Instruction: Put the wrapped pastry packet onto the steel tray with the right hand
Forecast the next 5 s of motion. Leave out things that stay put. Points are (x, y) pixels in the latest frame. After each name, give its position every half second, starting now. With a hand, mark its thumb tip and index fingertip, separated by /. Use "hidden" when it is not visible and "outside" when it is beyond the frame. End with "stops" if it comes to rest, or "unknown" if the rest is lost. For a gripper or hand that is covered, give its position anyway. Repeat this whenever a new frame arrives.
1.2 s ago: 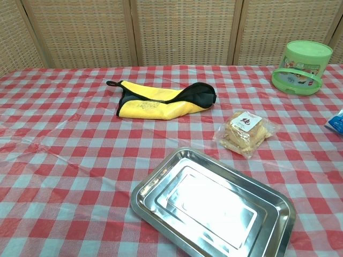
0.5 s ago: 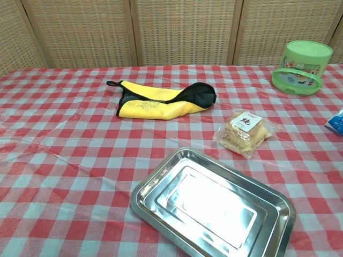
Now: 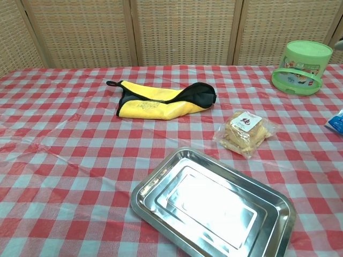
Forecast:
wrapped pastry packet: (245, 133) (245, 133) (245, 133) (245, 133) (247, 135) (248, 134) (239, 133) (221, 148) (212, 185) (215, 196) (215, 196)
right robot hand: (342, 110)/(334, 47) (303, 130)/(265, 74) (282, 137)/(242, 89) (271, 144)/(233, 101) (267, 150)/(233, 115) (263, 149)/(234, 121) (252, 145)/(226, 119) (237, 161)/(205, 130) (238, 185)/(183, 137) (257, 161)/(204, 105) outside

